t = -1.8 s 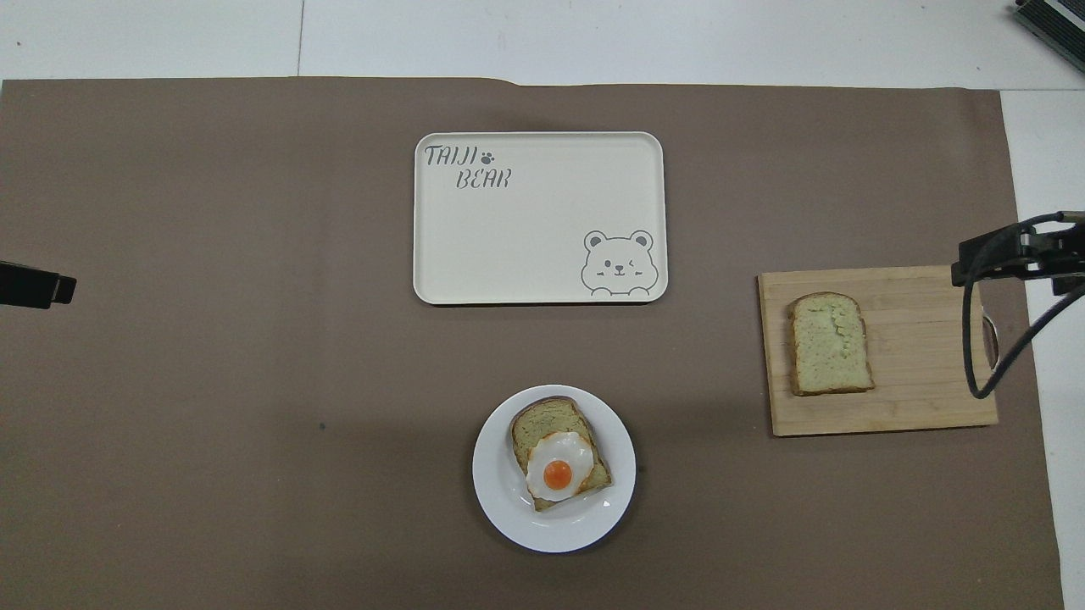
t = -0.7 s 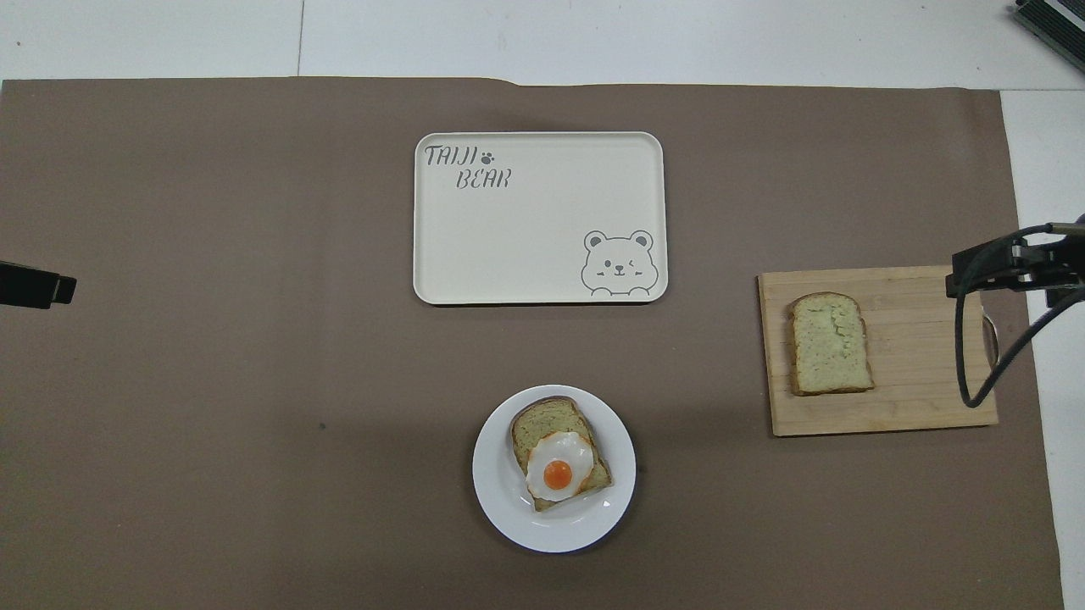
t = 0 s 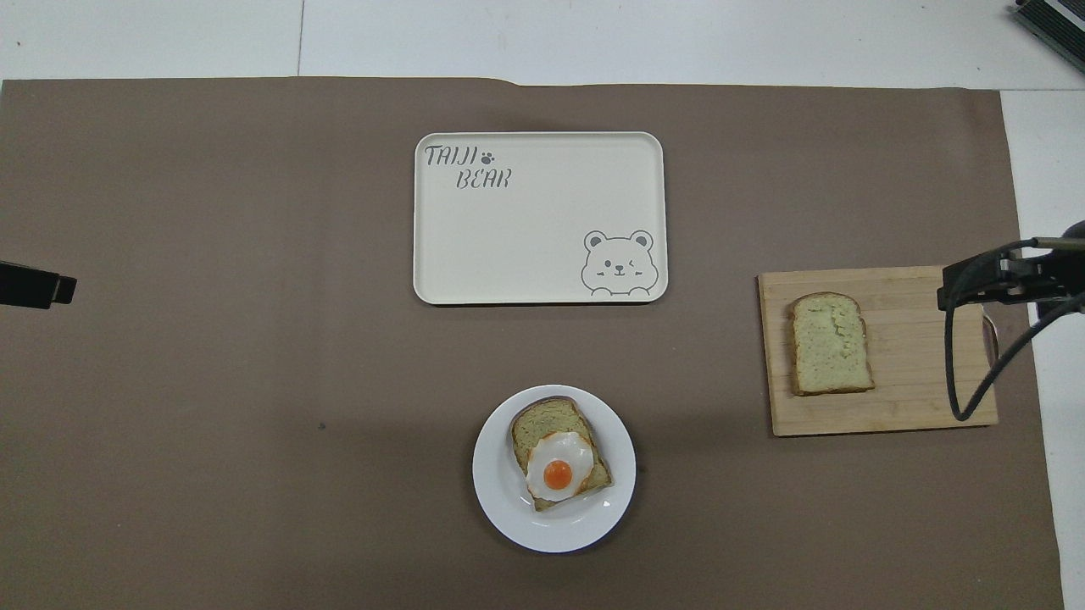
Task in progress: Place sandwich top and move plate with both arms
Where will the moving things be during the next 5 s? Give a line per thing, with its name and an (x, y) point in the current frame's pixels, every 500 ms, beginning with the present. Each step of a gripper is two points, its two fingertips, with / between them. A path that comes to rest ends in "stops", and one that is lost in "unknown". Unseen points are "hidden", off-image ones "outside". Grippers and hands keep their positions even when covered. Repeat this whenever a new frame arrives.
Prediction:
plain bread slice: (831, 344) (831, 344) (831, 344) (831, 344) (831, 344) (832, 343) (832, 345) (815, 346) (750, 358) (665, 394) (562, 477)
right gripper: (938, 297)/(944, 298) (931, 305)/(938, 307) (893, 316)/(900, 318) (855, 314)/(862, 317) (839, 322)/(847, 326) (838, 329)/(845, 332) (847, 333)/(852, 336) (838, 331)/(843, 334) (770, 339)/(775, 343) (675, 374)/(681, 378) (556, 460)/(561, 464)

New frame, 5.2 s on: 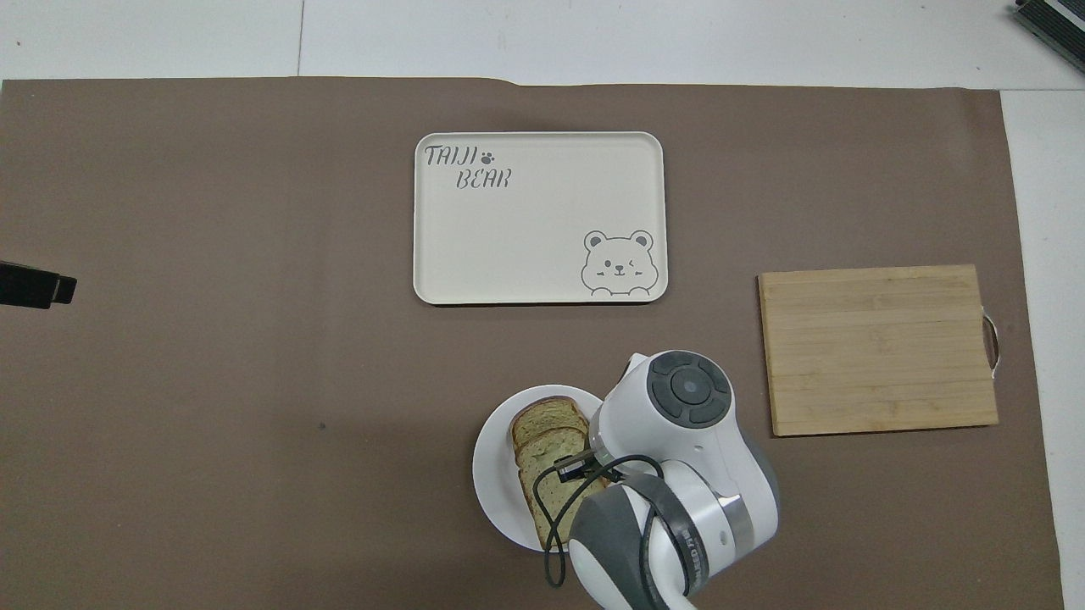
plain bread slice: (563, 486) (566, 481) (568, 476) (568, 476) (568, 476) (568, 476) (568, 476) (574, 478) (559, 470) (522, 410) (512, 359)
round white plate: (554, 468) (554, 468) (554, 468) (554, 468) (554, 468) (554, 468) (554, 468) (561, 469) (543, 463) (509, 403) (500, 352)
bread slice with fried egg: (559, 452) (559, 452) (559, 452) (559, 452) (559, 452) (559, 452) (559, 452) (566, 452) (550, 446) (516, 386) (505, 336)
left gripper: (75, 290)/(70, 293) (75, 290)/(70, 293) (102, 298)/(97, 302) (246, 356)/(241, 359) (346, 395)/(342, 398) (434, 435)/(428, 442) (489, 462)/(485, 469) (509, 483)/(504, 494) (491, 470)/(486, 474) (453, 410)/(448, 413) (442, 363)/(437, 365)
right gripper: (558, 469)/(563, 473) (558, 459)/(566, 468) (628, 345)/(635, 352) (796, 260)/(803, 265) (905, 267)/(911, 270) (953, 278)/(960, 280) stops

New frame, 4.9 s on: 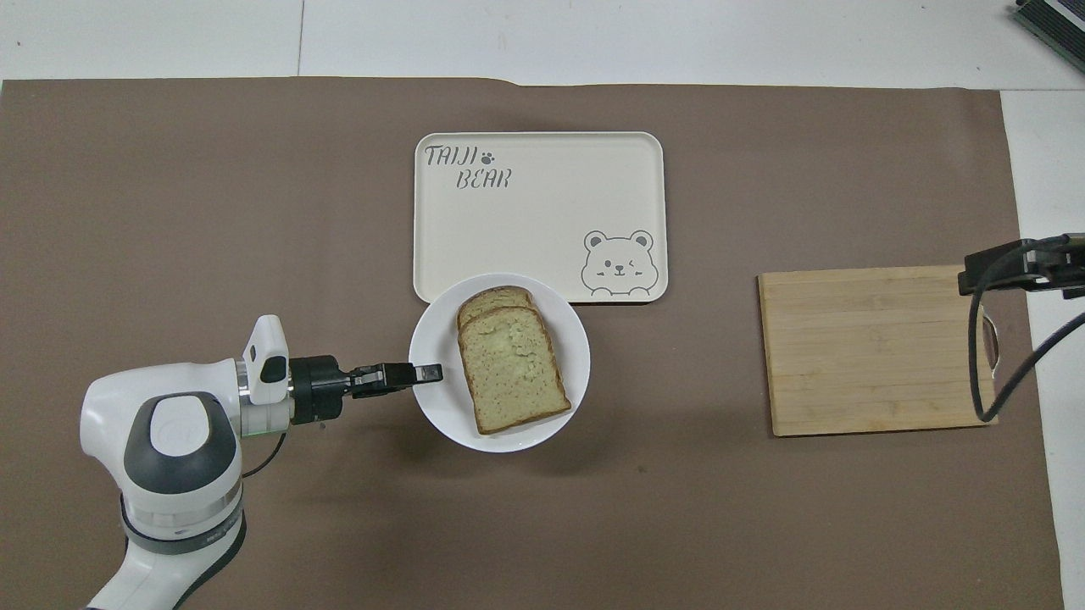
plain bread slice: (512, 369) (513, 300) (531, 231) (548, 209) (552, 220) stops
round white plate: (500, 363) (501, 293) (518, 224) (533, 202) (540, 216) stops
bread slice with fried egg: (505, 346) (506, 276) (523, 210) (538, 189) (544, 203) stops
left gripper: (442, 373)/(437, 374) (442, 306)/(437, 309) (463, 237)/(458, 240) (481, 214)/(476, 217) (488, 225)/(482, 228) (455, 199)/(450, 203) (298, 211)/(293, 215) (168, 257)/(163, 261) (69, 282)/(64, 285) (41, 288)/(36, 291) (47, 325)/(42, 329)

